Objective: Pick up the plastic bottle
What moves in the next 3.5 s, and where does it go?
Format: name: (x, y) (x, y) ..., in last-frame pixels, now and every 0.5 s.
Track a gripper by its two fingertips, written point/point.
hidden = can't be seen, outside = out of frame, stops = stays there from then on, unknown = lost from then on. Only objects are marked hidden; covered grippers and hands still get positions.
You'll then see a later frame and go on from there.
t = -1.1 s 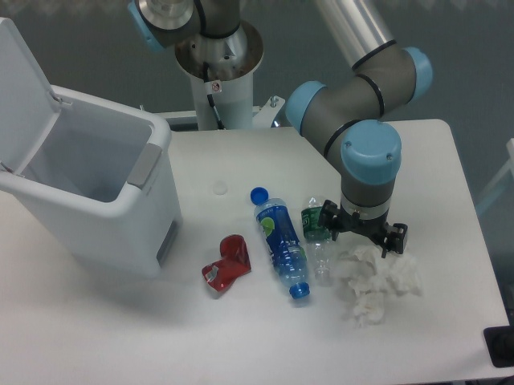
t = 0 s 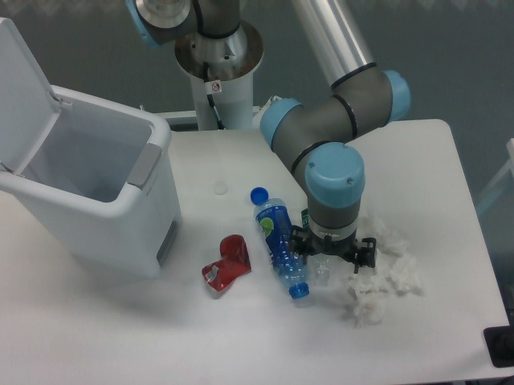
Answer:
blue plastic bottle: (282, 245) (282, 245) (282, 245) (282, 245) (282, 245) (282, 245) (284, 245) (300, 244)
gripper: (356, 267)/(309, 259) (338, 285)/(292, 283) (322, 287)/(278, 288) (319, 290)/(279, 291) (320, 291)/(285, 293) (310, 293)/(287, 294) (304, 295)/(296, 295) (315, 299)/(313, 299)

